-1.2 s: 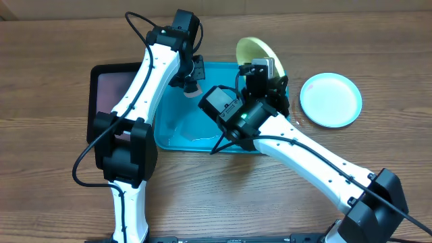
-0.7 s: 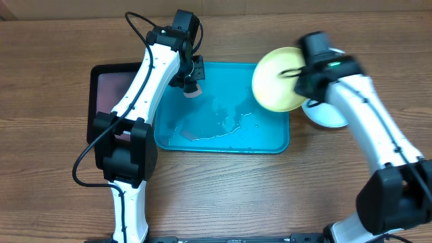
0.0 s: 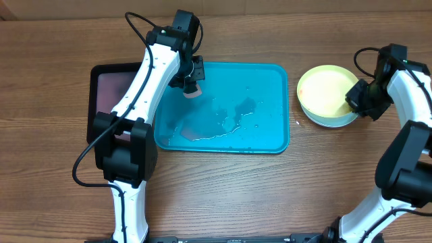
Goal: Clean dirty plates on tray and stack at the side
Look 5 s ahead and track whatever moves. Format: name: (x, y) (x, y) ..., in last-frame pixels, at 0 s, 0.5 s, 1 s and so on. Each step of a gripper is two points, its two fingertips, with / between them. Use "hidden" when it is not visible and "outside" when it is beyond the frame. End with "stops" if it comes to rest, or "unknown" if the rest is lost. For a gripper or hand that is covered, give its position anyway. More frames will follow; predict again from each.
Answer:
green and pink sponge: (192, 87) (185, 90) (160, 93) (136, 97) (136, 101) stops
robot's left gripper: (191, 82)/(191, 82) (186, 83)/(186, 83) (151, 88)/(151, 88) (129, 99)/(133, 95) (121, 98)/(136, 88) (159, 66)/(196, 62) (167, 68)/(204, 65) stops
robot's right gripper: (350, 110)/(352, 112) (346, 100)/(358, 109) (301, 87)/(319, 95) (283, 87)/(303, 93) (283, 88)/(304, 93) (289, 63)/(324, 70) (321, 47)/(365, 55) (326, 51)/(371, 58) (332, 44)/(380, 50) (338, 15)/(390, 14) (322, 72)/(367, 67)

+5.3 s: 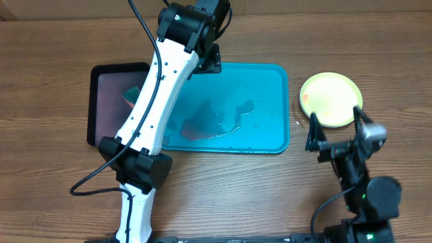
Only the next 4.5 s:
robot's left gripper: (167, 67)/(204, 65) (167, 68)/(204, 65) (167, 68)/(204, 65) (167, 68)/(204, 65) (167, 66)/(204, 64) (183, 30)/(221, 26) (137, 78)/(179, 77) (121, 132)/(159, 133) (115, 143)/(152, 144) (115, 143)/(153, 144)
robot's right gripper: (314, 114)/(354, 108) (307, 134)/(344, 128) (303, 140)/(338, 135) stops

